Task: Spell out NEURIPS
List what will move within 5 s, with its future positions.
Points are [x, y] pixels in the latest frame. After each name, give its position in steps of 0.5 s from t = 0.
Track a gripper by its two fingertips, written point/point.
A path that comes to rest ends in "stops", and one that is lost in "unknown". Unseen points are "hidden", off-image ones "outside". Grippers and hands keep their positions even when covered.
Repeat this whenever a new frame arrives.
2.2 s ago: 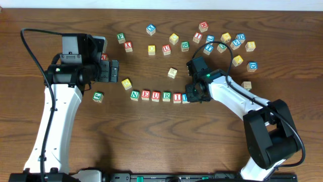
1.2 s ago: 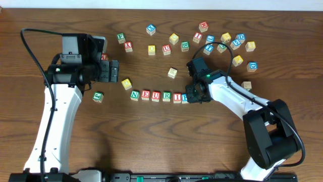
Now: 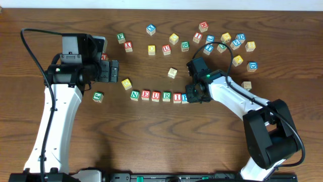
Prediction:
robot's right gripper: [191, 97]/[198, 97] [191, 95]/[198, 94] [192, 88]/[199, 87] [200, 91]/[206, 91] [196, 101]/[202, 100] [176, 105]/[184, 103] [178, 109]/[185, 108] [178, 111]/[185, 110] [179, 109]/[186, 108] stops

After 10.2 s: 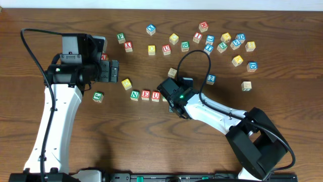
robot's right gripper: [180, 104]/[187, 104] [180, 108]/[187, 108] [180, 114]/[187, 114] [179, 102]/[188, 102] [205, 89]/[210, 89] [218, 88]/[218, 88] [208, 94]/[208, 94] [206, 96]/[206, 96] [202, 95]/[202, 95] [198, 96]/[198, 96] [198, 96]/[198, 96]

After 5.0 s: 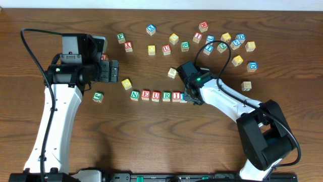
robot's left gripper: [92, 64]/[117, 68] [92, 64]/[117, 68] [92, 64]/[117, 68] [92, 64]/[117, 68] [92, 64]/[117, 68] [92, 64]/[117, 68] [92, 64]/[117, 68] [92, 64]/[117, 68] [92, 64]/[117, 68] [92, 63]/[117, 67] [101, 64]/[112, 66]
robot's right gripper: [198, 96]/[198, 96] [199, 94]/[199, 94] [198, 92]/[198, 92] [197, 93]/[197, 93] [196, 93]/[196, 93] [195, 92]/[195, 92] [192, 93]/[192, 93] [198, 94]/[198, 94] [210, 92]/[210, 92] [211, 84]/[211, 84] [216, 80]/[216, 80]

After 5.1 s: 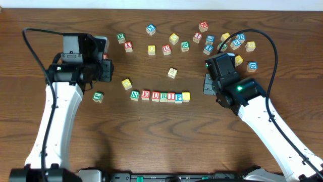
robot's left gripper: [102, 66]/[112, 68] [114, 93]/[115, 93] [126, 96]/[127, 96] [126, 95]/[127, 95] [125, 91]/[126, 91] [125, 94]/[126, 95] [125, 96]/[126, 96] [127, 95]/[128, 95] [129, 95]/[130, 95] [131, 95]/[132, 95] [133, 95]/[134, 95]

